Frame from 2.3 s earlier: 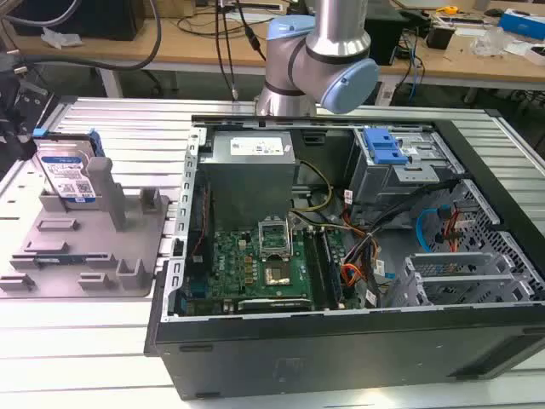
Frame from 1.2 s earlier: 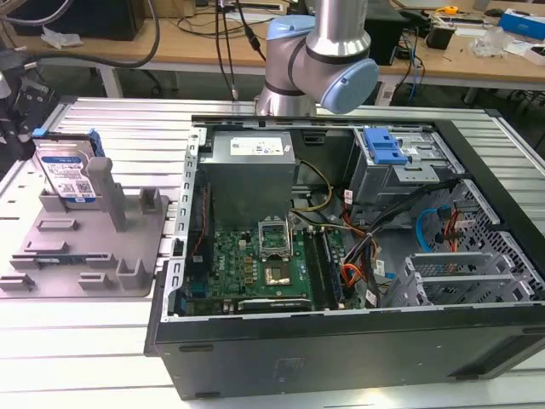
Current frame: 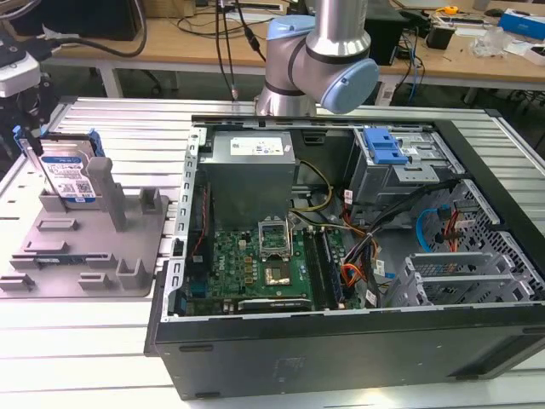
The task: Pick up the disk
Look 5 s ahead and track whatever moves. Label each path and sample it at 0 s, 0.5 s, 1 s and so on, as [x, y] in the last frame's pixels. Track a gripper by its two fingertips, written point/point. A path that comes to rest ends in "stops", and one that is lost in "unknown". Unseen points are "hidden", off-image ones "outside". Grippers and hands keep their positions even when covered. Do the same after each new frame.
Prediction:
black two-finger gripper: [40, 154]/[14, 158] [42, 152]/[12, 159] [44, 151]/[10, 161] [45, 149]/[9, 164] [45, 149]/[10, 166] [43, 148]/[10, 169] [42, 148]/[11, 170] [40, 147]/[13, 171] [39, 147]/[14, 172] [39, 146]/[16, 171] [41, 141]/[20, 165]

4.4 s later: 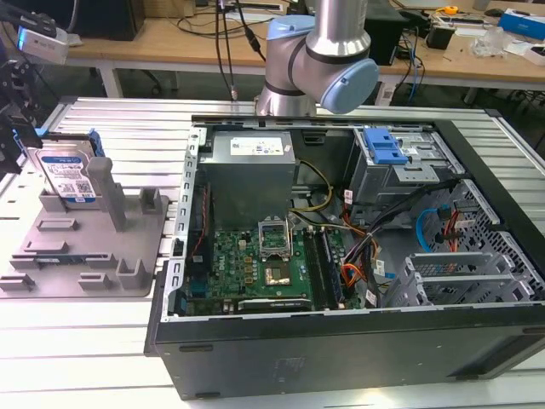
black two-finger gripper: [38, 147]/[15, 172] [41, 142]/[19, 166] [43, 137]/[23, 160] [46, 132]/[27, 153] [46, 129]/[27, 149] [44, 126]/[25, 146] [42, 124]/[23, 143] [40, 121]/[22, 140] [40, 121]/[22, 139] [41, 122]/[24, 140] [44, 125]/[28, 144]

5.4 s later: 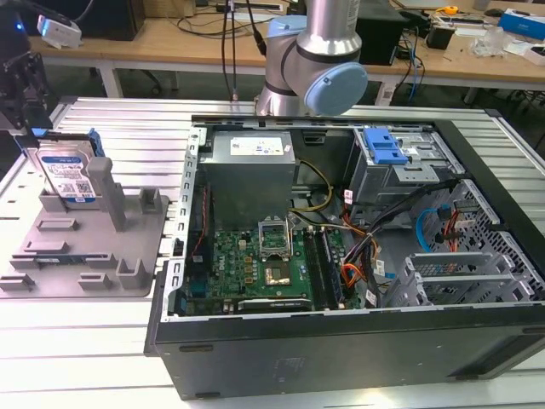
black two-finger gripper: [47, 129]/[31, 147] [49, 131]/[32, 150] [49, 134]/[34, 152] [50, 136]/[35, 155] [51, 139]/[37, 158] [51, 142]/[37, 159] [49, 147]/[38, 160] stops

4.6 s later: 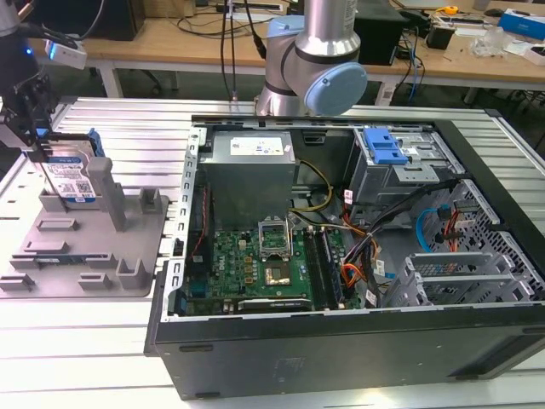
hard disk in blue caddy: [67, 170] [67, 170] [67, 170] [67, 170] [67, 170] [67, 170] [67, 170] [67, 170] [66, 167] [64, 162] [60, 154]
black two-finger gripper: [48, 151]/[40, 162] [48, 151]/[40, 162] [48, 151]/[40, 162] [48, 151]/[41, 161] [48, 151]/[42, 161] [48, 152]/[43, 161] [48, 152]/[43, 161] [48, 152]/[43, 161] [46, 149]/[41, 158] [43, 142]/[38, 152] [39, 133]/[33, 142]

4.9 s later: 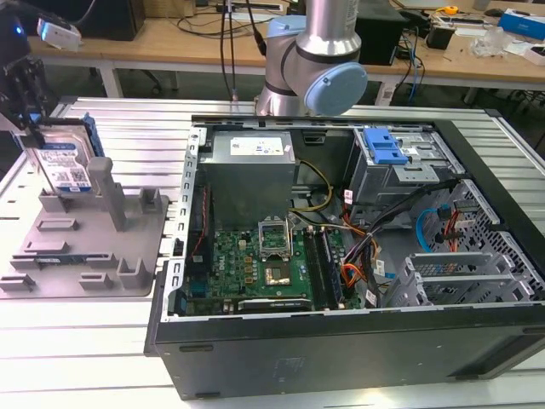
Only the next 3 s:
hard disk in blue caddy: [62, 158] [54, 140] [45, 122] [37, 104] [30, 89] [23, 74] [17, 59]
black two-finger gripper: [41, 137]/[35, 147] [30, 116]/[24, 125] [19, 94]/[13, 103] [9, 72]/[3, 82] outside outside outside

